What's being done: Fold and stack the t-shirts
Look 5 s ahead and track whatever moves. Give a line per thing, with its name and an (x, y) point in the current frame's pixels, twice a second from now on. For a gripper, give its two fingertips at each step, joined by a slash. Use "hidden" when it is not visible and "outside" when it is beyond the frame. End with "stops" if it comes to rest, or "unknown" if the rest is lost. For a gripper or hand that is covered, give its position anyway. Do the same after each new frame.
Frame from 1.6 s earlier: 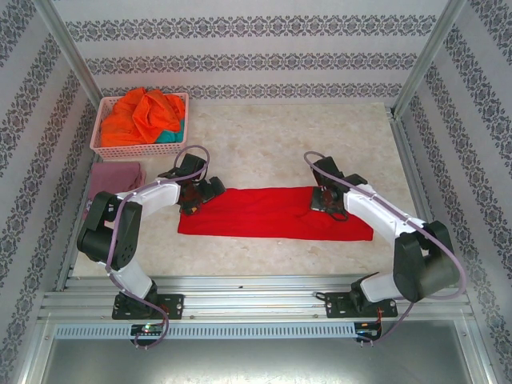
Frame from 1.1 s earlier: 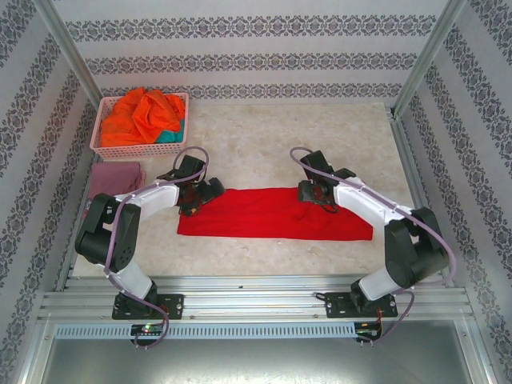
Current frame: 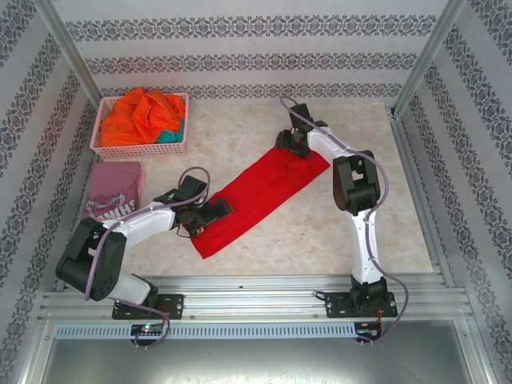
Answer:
red t-shirt: (255, 196) (255, 193) (254, 190) (258, 191) (261, 191) (261, 191) (261, 191) (261, 191) (261, 188) (262, 183) (263, 178)
robot's left gripper: (206, 227)/(228, 213) (200, 199)/(223, 188) (206, 215)/(224, 206) (235, 229)/(254, 222) (243, 218)/(265, 212) (199, 188)/(220, 178) (191, 185)/(210, 173) stops
robot's right gripper: (281, 145)/(295, 150) (288, 142)/(303, 148) (293, 152)/(302, 157) (276, 137)/(284, 141) (266, 136)/(278, 140) (285, 152)/(304, 149) (251, 238)/(255, 218) (260, 238)/(263, 223) (266, 219)/(271, 205) (254, 243)/(255, 225) (258, 252)/(258, 238)

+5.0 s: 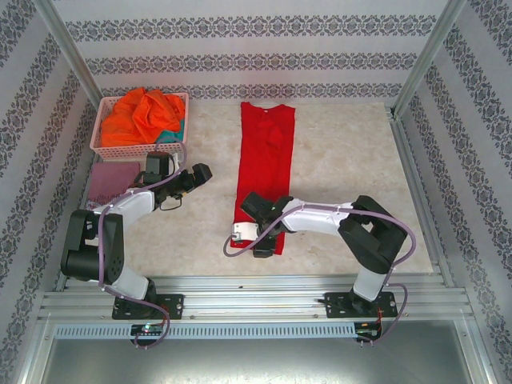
red t-shirt: (263, 178) (264, 171) (265, 164) (266, 157) (266, 154) (266, 152) (266, 151) (266, 151) (267, 151) (268, 152) (271, 169)
robot's left gripper: (192, 185)/(210, 174) (191, 184)/(210, 174) (191, 175)/(211, 179) (194, 175)/(213, 191) (193, 176)/(212, 194) (191, 176)/(211, 194) (190, 173)/(210, 191) (188, 170)/(209, 189) (190, 171)/(210, 190) (189, 172)/(210, 191) (190, 160)/(215, 164)
robot's right gripper: (258, 252)/(258, 238) (260, 242)/(260, 241) (266, 219)/(266, 219) (262, 178)/(262, 177) (261, 163)/(261, 162) (266, 158)/(266, 158) (264, 164)/(266, 151) (265, 181)/(269, 166) (262, 201)/(263, 191) (264, 192)/(264, 192) (269, 211)/(269, 211)

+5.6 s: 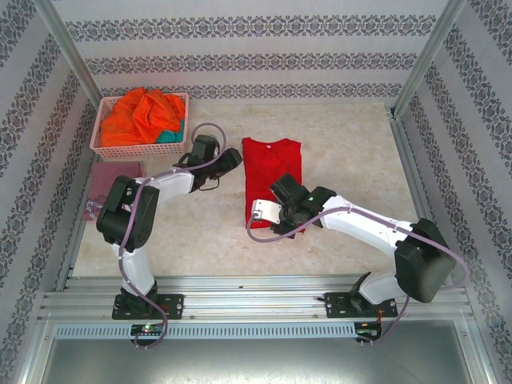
red t-shirt: (274, 186) (274, 186) (274, 186) (273, 186) (271, 186) (272, 183) (272, 180) (272, 177) (270, 175) stops
robot's left gripper: (225, 166)/(238, 158) (238, 173)/(243, 169) (245, 173)/(248, 170) (249, 172)/(249, 172) (245, 184)/(245, 184) (244, 185)/(244, 185) (244, 185)/(244, 185) (244, 185)/(244, 185) (244, 185)/(244, 185) (238, 185)/(242, 181) (224, 168)/(229, 163)
robot's right gripper: (273, 225)/(273, 225) (273, 224)/(273, 224) (273, 224)/(273, 224) (273, 225)/(273, 225) (267, 211)/(267, 211) (271, 178)/(271, 178) (271, 157)/(271, 157) (271, 152)/(271, 152) (267, 146)/(267, 146) (266, 150)/(266, 150) (266, 151)/(266, 151)

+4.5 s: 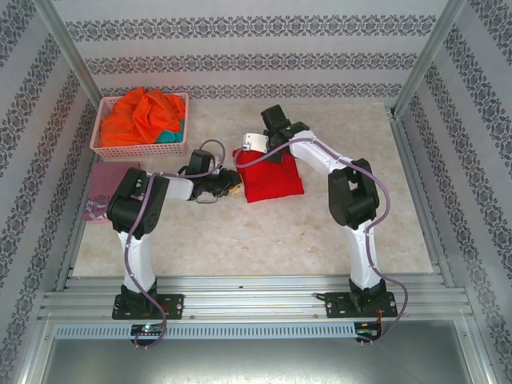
robot's left gripper: (238, 185)/(241, 181) (224, 167)/(229, 162) (230, 157)/(234, 153) (240, 158)/(241, 158) (240, 158)/(240, 157) (239, 158)/(239, 158) (239, 158)/(239, 157) (239, 158)/(239, 157) (221, 164)/(228, 156) (248, 152)/(251, 150) (254, 162)/(262, 159)
robot's right gripper: (266, 151)/(266, 151) (266, 151)/(266, 151) (265, 152)/(265, 152) (264, 151)/(264, 151) (264, 146)/(264, 146) (261, 140)/(261, 140) (259, 142)/(259, 142) (261, 141)/(261, 141) (261, 150)/(269, 134) (278, 132)/(294, 127) (286, 142)/(301, 143)

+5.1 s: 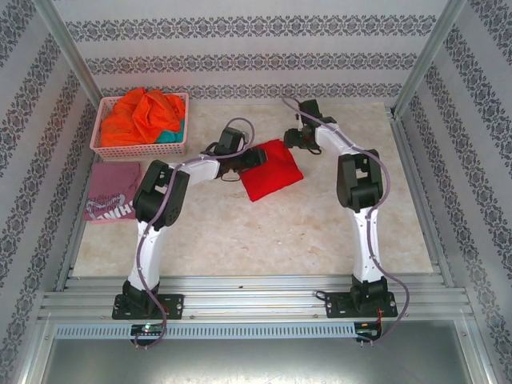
red t-shirt: (268, 170) (263, 171) (255, 178) (250, 184) stops
robot's left gripper: (253, 163)/(263, 158) (233, 156)/(254, 149) (204, 181)/(224, 170) (214, 190)/(233, 180) (234, 201)/(250, 198) (238, 204)/(253, 200) (237, 202)/(257, 198) (219, 180)/(242, 173) (215, 186)/(237, 178) (222, 188)/(236, 183) (226, 187)/(237, 182)
robot's right gripper: (289, 143)/(306, 144) (284, 145)/(302, 146) (269, 174)/(278, 175) (271, 167)/(283, 169) (269, 176)/(270, 176) (275, 169)/(275, 169) (277, 167)/(286, 169) (274, 166)/(291, 171) (266, 175)/(276, 178) (265, 172)/(273, 175) (264, 171)/(272, 174)

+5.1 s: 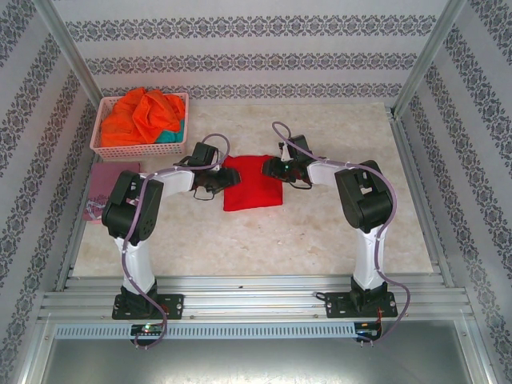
red t-shirt: (253, 182) (253, 181) (234, 181) (199, 182) (145, 185) (132, 178) (121, 176) (120, 181) (118, 183) stops
robot's left gripper: (228, 186)/(238, 181) (234, 182)/(234, 181) (214, 180)/(215, 180) (183, 173)/(183, 173) (135, 174)/(135, 174) (117, 164)/(118, 164) (106, 164)/(107, 164) (101, 170)/(101, 170) (91, 179)/(95, 180) (79, 170)/(111, 169) (116, 172)/(144, 166)
robot's right gripper: (264, 171)/(272, 174) (263, 170)/(272, 173) (257, 172)/(275, 172) (227, 187)/(242, 172) (216, 185)/(229, 168) (211, 180)/(224, 165) (210, 179)/(223, 166) (211, 178)/(224, 165) (212, 181)/(225, 169) (212, 180)/(225, 169) (213, 183)/(227, 173)

